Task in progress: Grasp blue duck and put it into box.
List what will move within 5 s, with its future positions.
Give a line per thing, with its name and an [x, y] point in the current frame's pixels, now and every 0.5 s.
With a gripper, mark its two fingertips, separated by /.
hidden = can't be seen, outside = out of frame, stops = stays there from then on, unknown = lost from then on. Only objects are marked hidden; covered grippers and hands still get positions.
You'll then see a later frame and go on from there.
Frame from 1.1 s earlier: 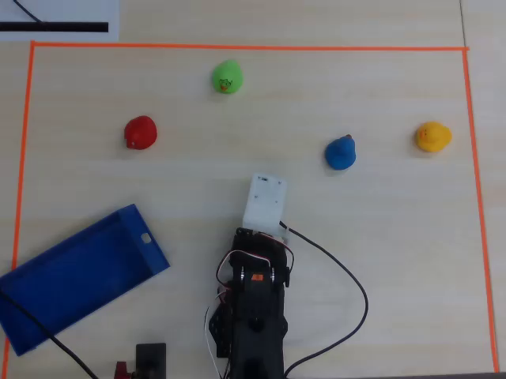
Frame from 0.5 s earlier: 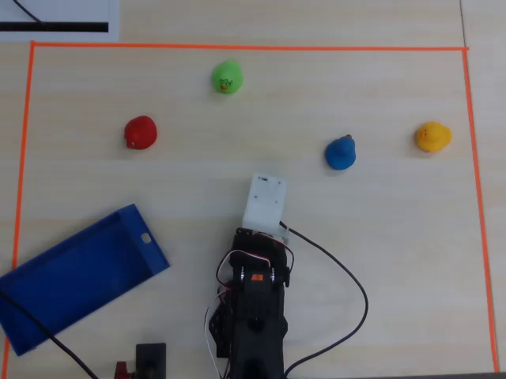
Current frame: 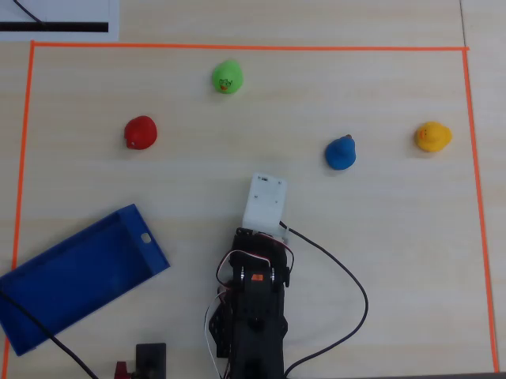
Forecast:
gripper: [256, 237]/[255, 237] [256, 237]/[255, 237] [295, 193]/[274, 180] [370, 138]/[343, 116] [371, 153]/[347, 131] [374, 148]/[351, 127] [355, 154]/[335, 137] [355, 126]/[352, 122] [184, 185]/[179, 182] [124, 255]/[119, 255] [78, 286]/[72, 288]

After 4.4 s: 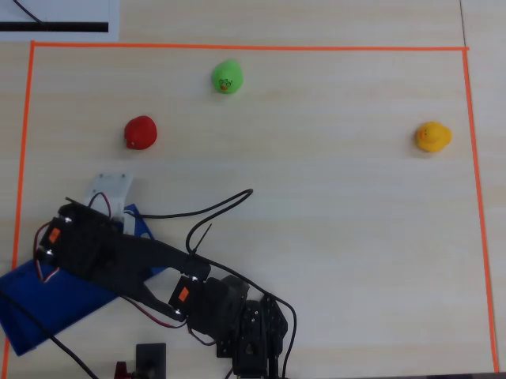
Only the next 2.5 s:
gripper: [130, 253]/[125, 253] [84, 277]/[79, 278] [65, 281]/[22, 292] [177, 140]/[174, 138] [254, 187]/[254, 187] [254, 235]/[250, 234]

